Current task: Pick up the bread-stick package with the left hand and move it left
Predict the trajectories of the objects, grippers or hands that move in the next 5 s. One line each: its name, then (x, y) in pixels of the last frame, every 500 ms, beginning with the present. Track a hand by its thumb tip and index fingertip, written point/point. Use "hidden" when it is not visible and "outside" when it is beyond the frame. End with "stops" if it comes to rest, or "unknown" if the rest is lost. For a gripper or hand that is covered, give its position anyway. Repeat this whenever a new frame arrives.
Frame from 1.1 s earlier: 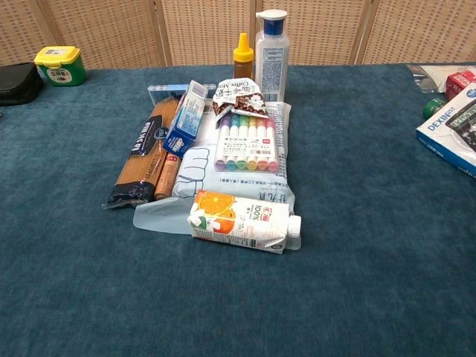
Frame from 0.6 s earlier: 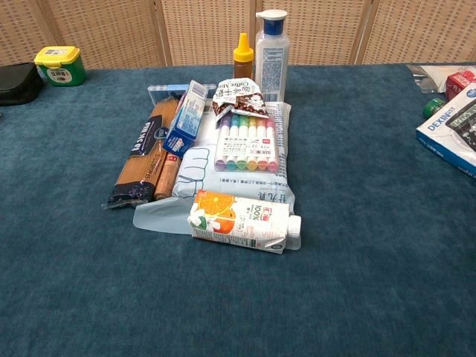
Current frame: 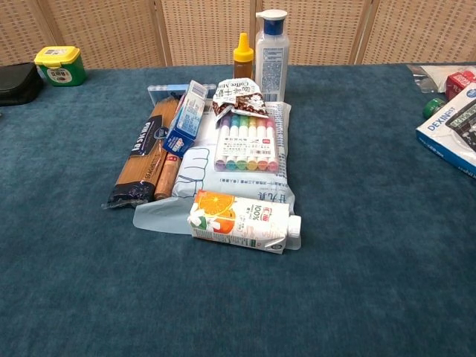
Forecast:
long clear and navy spaghetti package: (147, 150) (147, 150) (147, 150) (147, 150) (141, 149) (124, 147) (106, 144) stops
wooden rolling pin: (175, 150) (175, 150) (175, 150) (175, 150) (174, 150) (170, 151) (165, 152) stops
small blue cardboard box: (185, 119) (185, 119) (185, 119) (185, 119) (185, 120) (184, 123) (181, 129) stops
five-fingered robot hand: outside (0, 186)/(46, 105) (39, 216)/(126, 137) (80, 242)/(161, 173) (72, 244)/(148, 179) (31, 236)/(95, 171) (0, 196)/(9, 129) (13, 173)/(29, 107) (44, 167)/(73, 106) (78, 165)/(99, 109) (106, 168)/(118, 116)

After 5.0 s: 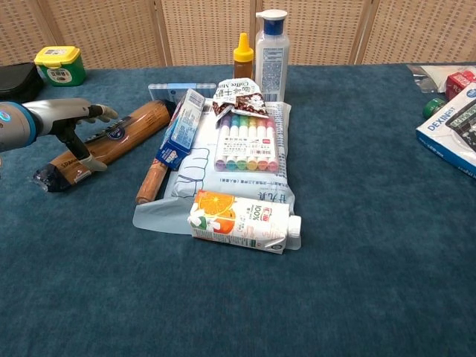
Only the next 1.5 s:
long clear and navy spaghetti package: (106, 144) (106, 143) (89, 124) (22, 19)
wooden rolling pin: (165, 152) (165, 152) (151, 155) (150, 155)
five-fingered robot hand: (106, 168)/(118, 116) (103, 160)/(119, 124) (86, 129)/(96, 103) (33, 10)/(41, 0)

